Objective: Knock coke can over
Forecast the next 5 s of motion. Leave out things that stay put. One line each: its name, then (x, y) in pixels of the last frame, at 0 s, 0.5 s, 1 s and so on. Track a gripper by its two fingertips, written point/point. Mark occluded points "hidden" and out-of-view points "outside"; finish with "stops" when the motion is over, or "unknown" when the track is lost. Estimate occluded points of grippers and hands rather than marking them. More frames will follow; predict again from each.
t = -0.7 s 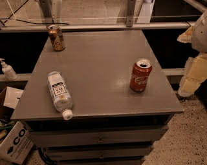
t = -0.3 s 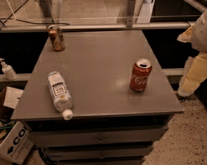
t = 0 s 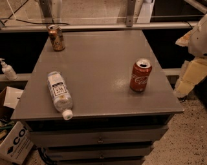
red Coca-Cola can: (141, 75) (141, 75) (141, 75) (141, 75) (139, 74) (133, 72) (121, 69) (104, 65) (97, 59) (99, 54) (101, 49)
robot gripper: (178, 95)/(177, 43) (172, 97)/(178, 51) (165, 96)/(176, 57) (150, 92)/(163, 59) (135, 87)/(148, 58) (120, 81)/(132, 54) (103, 72)/(116, 46) (84, 63)/(99, 38) (80, 62)/(95, 36) (86, 64)/(101, 38) (101, 65)/(114, 38)

